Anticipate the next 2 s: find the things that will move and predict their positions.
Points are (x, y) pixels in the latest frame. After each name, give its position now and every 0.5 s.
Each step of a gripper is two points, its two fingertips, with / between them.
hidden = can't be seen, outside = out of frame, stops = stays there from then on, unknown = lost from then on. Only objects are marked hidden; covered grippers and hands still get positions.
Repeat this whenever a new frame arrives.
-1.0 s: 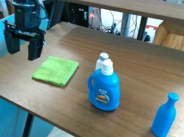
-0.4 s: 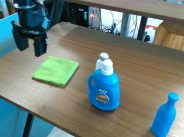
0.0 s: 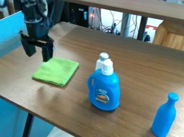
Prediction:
green folded cloth: (55, 71) (55, 71) (49, 71) (33, 72) (17, 72)
black robot gripper: (31, 56)/(46, 61) (41, 63)/(56, 66) (42, 65)/(58, 69) (25, 67)/(39, 71) (7, 69)/(19, 73)

